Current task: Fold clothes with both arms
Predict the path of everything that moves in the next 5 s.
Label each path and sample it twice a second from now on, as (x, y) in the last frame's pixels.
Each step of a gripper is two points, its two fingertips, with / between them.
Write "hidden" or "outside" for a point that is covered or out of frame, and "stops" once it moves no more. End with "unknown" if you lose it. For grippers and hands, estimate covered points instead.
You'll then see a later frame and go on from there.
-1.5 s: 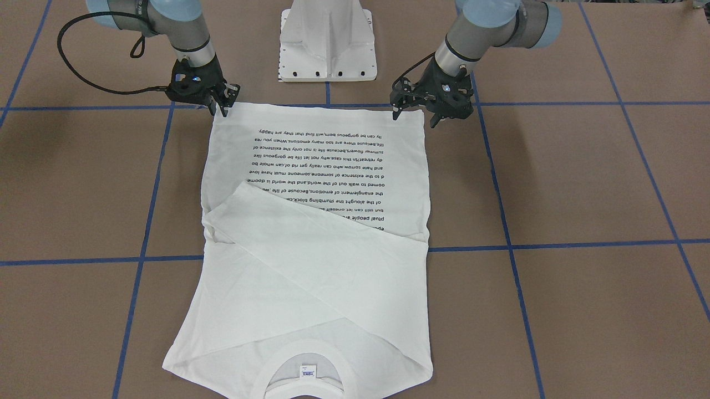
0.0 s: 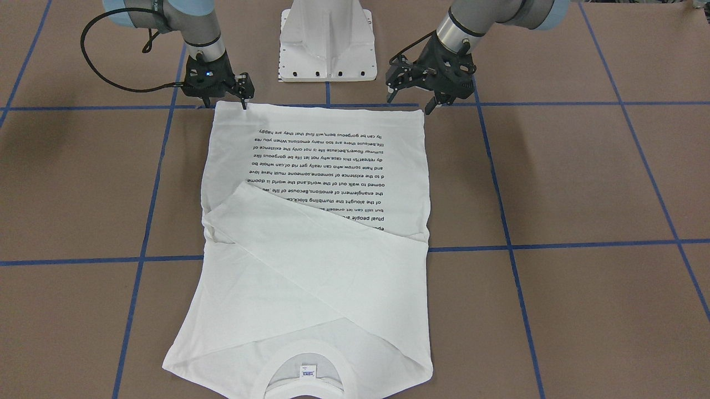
robot's left gripper: (424, 113)/(389, 102) (423, 113)/(388, 101) (423, 113)/(388, 101) (423, 113)/(388, 102) (423, 113)/(388, 102) (423, 113)/(388, 102) (421, 111)/(386, 100) (411, 97)/(378, 93) (425, 111)/(393, 111) (432, 115)/(401, 116) (431, 118)/(403, 119)
robot's right gripper: (244, 109)/(210, 108) (238, 116)/(204, 114) (235, 117)/(207, 114) (234, 115)/(212, 114) (233, 114)/(216, 112) (226, 113)/(224, 112) stops

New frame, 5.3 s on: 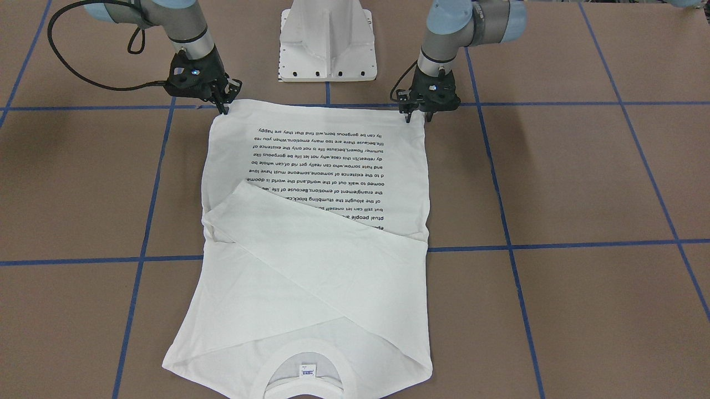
white printed T-shirt: (313, 253) (313, 251) (314, 249) (317, 231) (325, 197) (328, 195) (330, 203) (330, 226) (331, 240) (332, 244) (333, 247)
robot's left gripper: (428, 120)/(406, 122) (421, 120)/(410, 121) (412, 111)/(411, 111) (410, 87)/(409, 87) (402, 36)/(401, 36) (410, 51)/(408, 51) (431, 108)/(430, 108) (462, 170)/(461, 170) (468, 237)/(467, 237) (464, 276)/(463, 276) (460, 280)/(459, 280)
robot's right gripper: (226, 114)/(225, 114) (225, 114)/(223, 114) (223, 115)/(222, 114) (220, 97)/(219, 97) (225, 54)/(223, 54) (228, 65)/(227, 65) (207, 116)/(206, 116) (203, 195)/(202, 194) (204, 265)/(203, 265) (201, 282)/(200, 281) (224, 279)/(222, 279)

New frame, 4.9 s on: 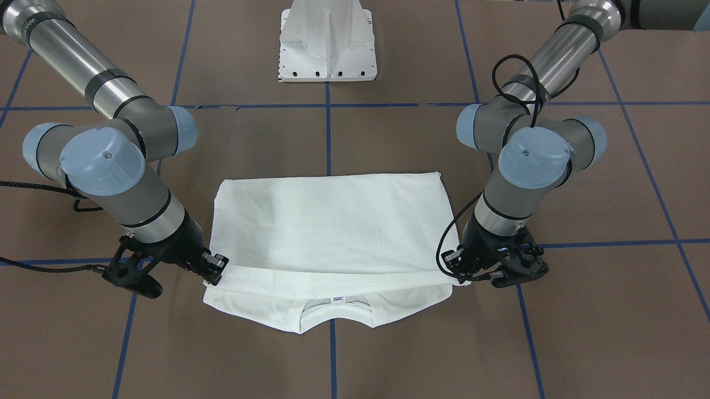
white printed T-shirt: (333, 247) (333, 247) (333, 247) (333, 247) (333, 247) (333, 247) (333, 247) (324, 239) (291, 208) (259, 178) (256, 167)
robot's left gripper: (461, 280)/(460, 280) (466, 278)/(453, 281) (487, 264)/(447, 272) (489, 255)/(449, 261) (489, 255)/(449, 261) (489, 255)/(449, 261) (491, 257)/(451, 263) (492, 257)/(451, 264) (488, 257)/(447, 263) (476, 253)/(435, 258) (470, 250)/(430, 255)
robot's right gripper: (220, 280)/(218, 280) (237, 279)/(219, 274) (254, 252)/(216, 244) (245, 217)/(211, 208) (246, 202)/(213, 191) (251, 193)/(217, 182) (246, 193)/(219, 184) (222, 187)/(221, 186) (186, 153)/(185, 152) (201, 89)/(199, 89) (222, 50)/(214, 49)

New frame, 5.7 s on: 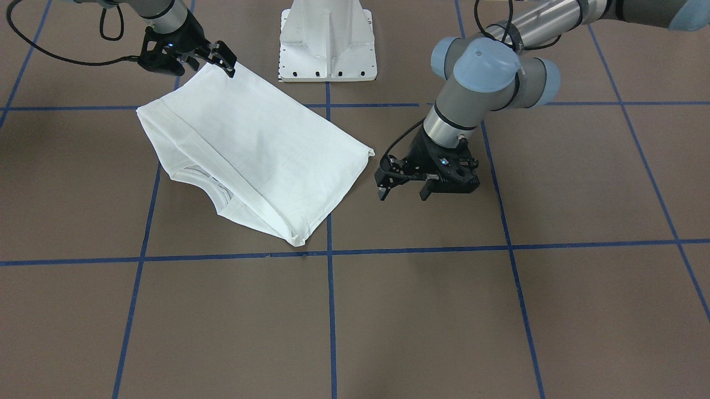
white printed T-shirt: (252, 152) (252, 152) (252, 152) (252, 152) (256, 154) (259, 157) (277, 179) (303, 211) (329, 242) stops
robot's left gripper: (417, 195)/(379, 194) (370, 144)/(338, 149) (373, 139)/(343, 146) (376, 143)/(347, 151) (368, 150)/(353, 154) (362, 161)/(361, 161) (399, 206)/(397, 207) (417, 274)/(416, 275) (404, 319)/(402, 319) (421, 329)/(399, 335) (461, 328)/(420, 335)
robot's right gripper: (232, 76)/(199, 71) (214, 104)/(182, 98) (211, 109)/(178, 105) (212, 110)/(179, 106) (211, 112)/(178, 107) (209, 113)/(176, 108) (205, 118)/(172, 112) (211, 120)/(178, 116) (212, 119)/(179, 116) (210, 128)/(177, 123) (221, 143)/(185, 140)

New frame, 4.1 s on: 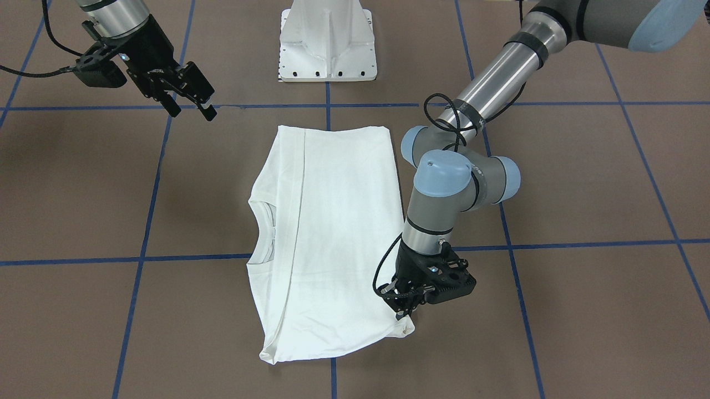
robot's left gripper: (403, 321)/(401, 321) (426, 332)/(401, 337) (464, 320)/(423, 326) (473, 240)/(436, 235) (482, 203)/(447, 196) (485, 203)/(450, 196) (485, 203)/(450, 197) (483, 203)/(448, 196) stops
robot's right gripper: (212, 119)/(179, 116) (210, 129)/(177, 125) (224, 146)/(187, 143) (263, 182)/(221, 178) (300, 201)/(259, 198) (307, 182)/(269, 180) (308, 180)/(270, 179) (301, 182)/(264, 180) (294, 183)/(257, 182) (278, 184)/(240, 182) (248, 181)/(208, 180)

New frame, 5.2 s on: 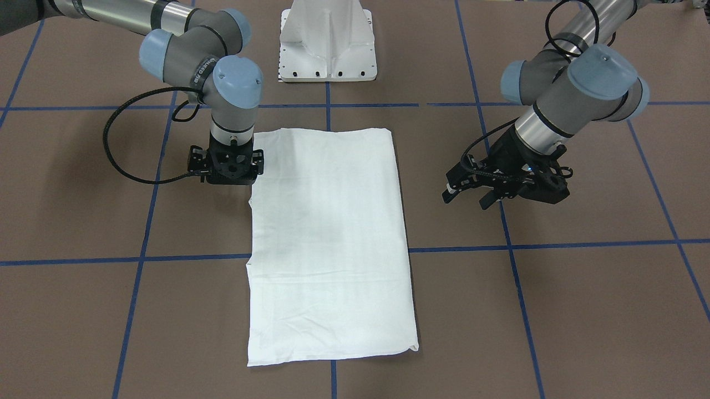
robot's left gripper: (479, 207)/(445, 200) (469, 201)/(435, 194) (420, 172)/(390, 173) (395, 138)/(367, 145) (397, 132)/(369, 140) (397, 138)/(371, 147) (394, 137)/(371, 145) (391, 134)/(369, 141) (384, 134)/(371, 138) (385, 137)/(373, 141) (390, 135)/(371, 141)
robot's right gripper: (243, 181)/(203, 180) (248, 163)/(206, 165) (250, 141)/(207, 142) (256, 132)/(214, 134) stops

